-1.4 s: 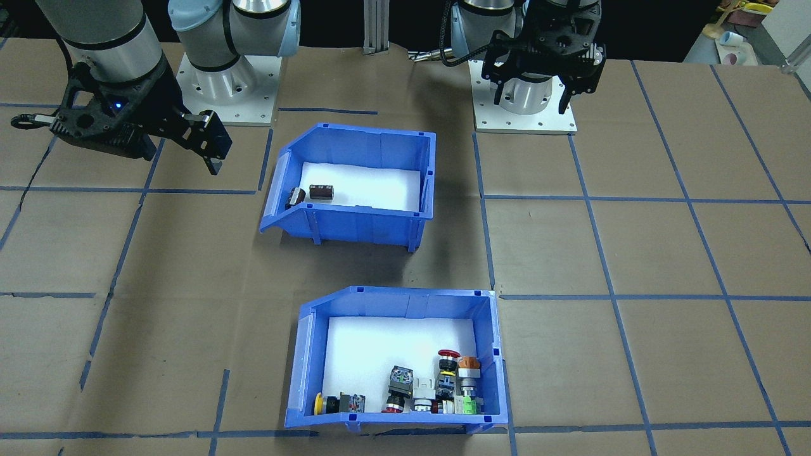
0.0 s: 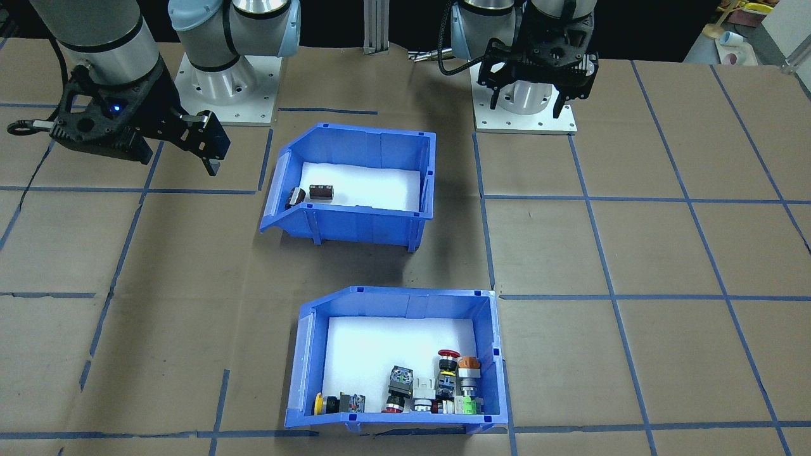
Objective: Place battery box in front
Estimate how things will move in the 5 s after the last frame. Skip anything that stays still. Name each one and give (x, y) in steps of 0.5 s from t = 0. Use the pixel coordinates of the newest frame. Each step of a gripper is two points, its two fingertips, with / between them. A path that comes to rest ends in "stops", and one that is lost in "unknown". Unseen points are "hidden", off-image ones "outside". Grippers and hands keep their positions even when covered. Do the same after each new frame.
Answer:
blue bin with black batteries: (355, 190) (355, 190) (355, 190) (355, 190) (355, 190) (355, 190) (355, 190) (356, 190) (365, 187) (375, 184) (402, 190)
blue bin with coloured push buttons: (399, 360) (399, 360) (399, 360) (399, 360) (399, 360) (399, 360) (399, 360) (394, 361) (361, 371) (328, 381) (265, 389)
left gripper: (212, 175)/(144, 166) (224, 201)/(164, 209) (237, 228)/(184, 251) (274, 263)/(243, 271) (321, 301)/(318, 282) (362, 325)/(373, 293) (396, 330)/(403, 301) (421, 335)/(424, 310) (387, 338)/(391, 315) (353, 341)/(358, 320) (283, 346)/(291, 326)
right gripper: (492, 108)/(556, 117) (477, 105)/(537, 111) (463, 103)/(519, 105) (452, 109)/(492, 103) (443, 117)/(463, 102) (428, 124)/(436, 102) (406, 128)/(411, 104) (389, 132)/(391, 108) (394, 137)/(396, 116) (400, 142)/(402, 123) (423, 152)/(424, 136)

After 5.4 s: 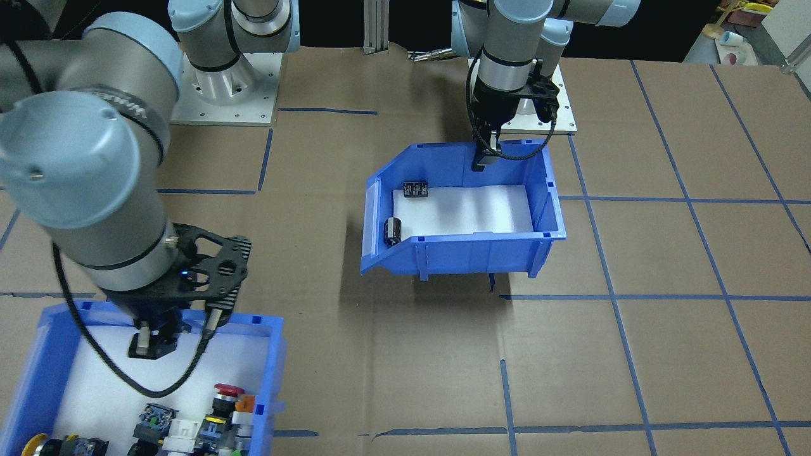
blue bin with black batteries: (464, 212) (442, 293) (417, 355) (387, 368) (356, 381) (363, 380) (365, 375) (367, 370) stops
blue bin with coloured push buttons: (147, 394) (88, 363) (54, 328) (84, 282) (114, 237) (116, 231) (139, 213) (166, 193) (206, 182) (256, 177) (292, 182)
left gripper: (144, 356)/(162, 337) (62, 318)/(76, 301) (13, 279)/(26, 264) (51, 234)/(64, 223) (89, 190)/(103, 182) (98, 182)/(110, 175) (126, 164)/(138, 157) (159, 144)/(168, 137) (207, 133)/(213, 126) (266, 130)/(269, 121) (305, 137)/(307, 128)
right gripper: (478, 170)/(479, 156) (467, 247)/(467, 232) (450, 306)/(451, 291) (422, 321)/(423, 306) (393, 337)/(395, 320) (397, 336)/(400, 319) (406, 327)/(411, 306) (416, 316)/(424, 290) (435, 267)/(461, 244) (459, 190)/(515, 175) (473, 154)/(535, 151)

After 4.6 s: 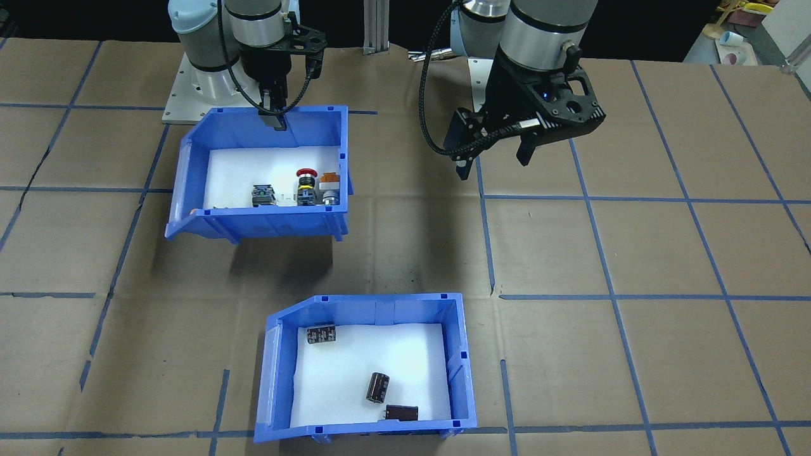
blue bin with coloured push buttons: (264, 176) (297, 183) (330, 190) (338, 194) stops
left gripper: (275, 129)/(278, 120) (311, 139)/(312, 129) (346, 148)/(347, 138) (355, 154)/(356, 143) (352, 159)/(354, 146) (339, 158)/(339, 142) (308, 151)/(296, 135) (267, 151)/(226, 147) (227, 152)/(155, 160) (220, 171)/(149, 171) (215, 185)/(144, 179)
right gripper: (463, 179)/(523, 165) (475, 150)/(537, 149) (488, 121)/(551, 133) (500, 114)/(563, 128) (512, 116)/(574, 127) (519, 117)/(582, 128) stops

